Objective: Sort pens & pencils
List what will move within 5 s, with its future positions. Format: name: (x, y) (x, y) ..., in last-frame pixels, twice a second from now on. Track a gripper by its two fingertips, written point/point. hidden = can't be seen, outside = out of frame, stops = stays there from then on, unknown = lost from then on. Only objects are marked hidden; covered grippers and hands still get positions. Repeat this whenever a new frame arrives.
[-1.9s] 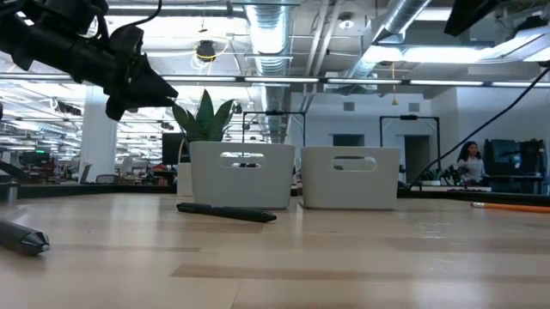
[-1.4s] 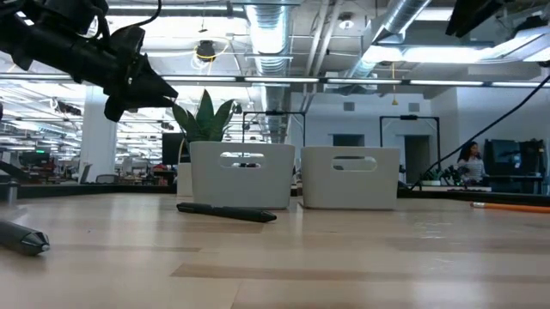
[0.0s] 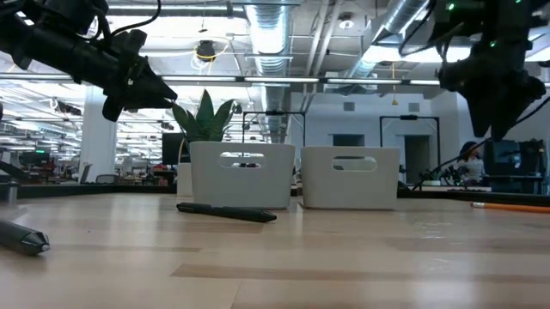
robot's right gripper: (479, 136)/(498, 140) (483, 161)/(498, 160) (485, 182)/(501, 179) (486, 191)/(503, 190) (486, 190)/(504, 190) (498, 202)/(517, 202) (508, 213)/(528, 212) (510, 214)/(528, 212) (509, 215)/(529, 212) (510, 215)/(530, 213) (515, 214)/(528, 213)

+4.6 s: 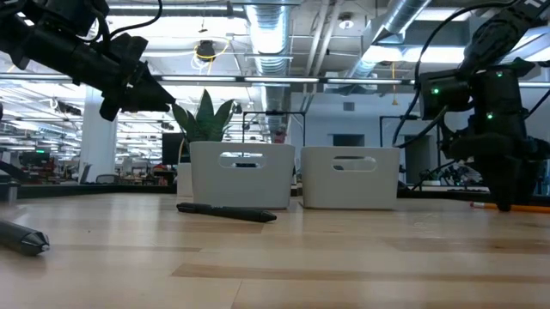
orange pencil: (538, 209) (538, 209) (539, 209) (539, 209) (535, 198) (486, 165) (416, 131) (358, 104) (345, 143) (348, 168) hidden
robot's right gripper: (510, 215)/(530, 213) (516, 214)/(527, 213) (519, 214)/(523, 214) (519, 214)/(523, 214) (496, 199)/(499, 199) (449, 163)/(452, 164) (370, 110)/(373, 113) (340, 89)/(343, 92) (328, 130)/(331, 133) (329, 157)/(333, 160) (329, 158)/(334, 161)

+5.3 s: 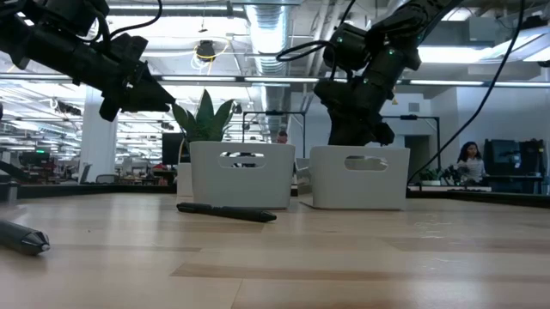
robot's left gripper: (170, 108)/(175, 102) (178, 93)/(182, 84) (186, 36)/(185, 23) (187, 45)/(186, 32) (186, 58)/(186, 33) (195, 31)/(195, 2) (197, 55)/(213, 32) (213, 35)/(228, 8) (190, 24)/outside (189, 12)/outside (202, 13)/outside
robot's right gripper: (328, 156)/(335, 161) (327, 104)/(333, 112) (329, 96)/(334, 103) (326, 83)/(331, 92) (322, 78)/(327, 88) (322, 81)/(326, 90) (323, 81)/(327, 90) (334, 92)/(338, 100) (333, 91)/(339, 100) (335, 85)/(341, 95) (336, 83)/(342, 94)

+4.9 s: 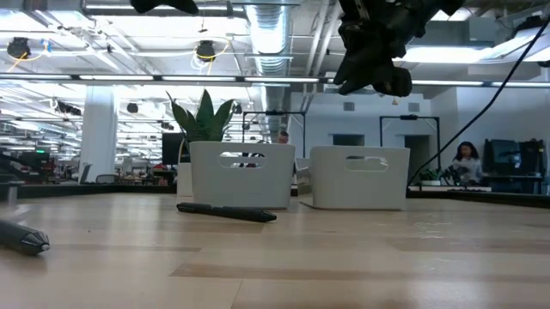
robot's left gripper: (197, 10)/outside (219, 65)/(196, 60) (229, 118)/(203, 119) (239, 144)/(219, 147) (246, 141)/(229, 145) (246, 141)/(228, 144) (250, 137)/(219, 143) (250, 144)/(219, 150) (241, 190)/(207, 203) (234, 197)/(201, 205) (232, 198)/(198, 206)
robot's right gripper: (336, 83)/(342, 93) (338, 84)/(343, 95) (338, 84)/(343, 95) (342, 88)/(348, 98) (347, 92)/(353, 102) stops

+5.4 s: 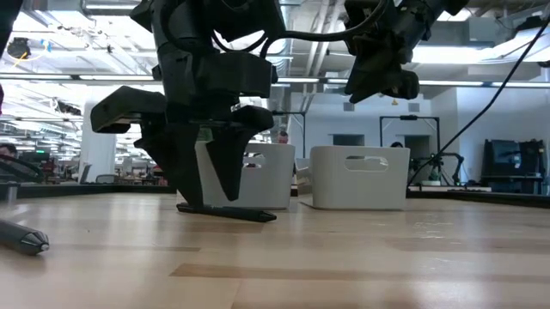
black pen: (226, 212) (226, 212) (226, 212) (226, 212) (226, 212) (226, 212) (226, 212) (225, 212) (219, 213) (216, 213) (218, 201)
white plastic basket: (242, 175) (242, 175) (245, 175) (250, 176) (249, 176) (250, 176) (250, 176) (250, 174) (249, 166) stops
robot's left gripper: (231, 198)/(197, 206) (231, 198)/(196, 206) (228, 207)/(192, 215) (236, 208)/(204, 216) (239, 206)/(212, 217) (242, 206)/(216, 216) (234, 209)/(204, 217) (231, 213)/(201, 222) (221, 219)/(208, 222) (218, 220)/(215, 221) (226, 210)/(223, 211)

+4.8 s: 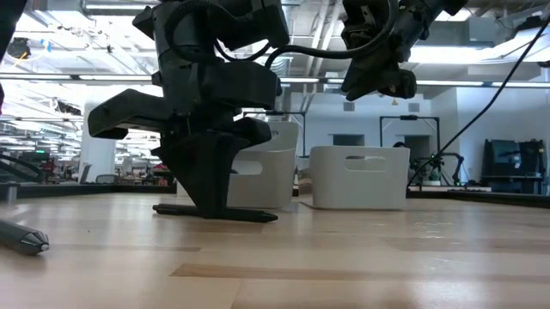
black pen: (215, 213) (222, 184) (230, 155) (235, 128) (240, 118) (250, 136) (260, 161) hidden hidden hidden hidden
white plastic basket: (249, 167) (249, 170) (249, 174) (248, 176) (248, 176) (248, 176) (254, 176) (260, 176) stops
robot's left gripper: (219, 219)/(216, 220) (225, 204)/(222, 206) (234, 177)/(231, 178) (228, 121)/(224, 121) (238, 121)/(236, 121) (262, 130)/(260, 130) (261, 166)/(259, 166) (266, 167)/(261, 167) (261, 162)/(256, 162) (247, 110)/(243, 109) (225, 87)/(212, 81)
robot's right gripper: (344, 89)/(349, 99) (344, 90)/(350, 99) (344, 90)/(350, 100) (348, 93)/(353, 102) (353, 96)/(358, 105) (346, 98)/(351, 106) (342, 98)/(348, 107) stops

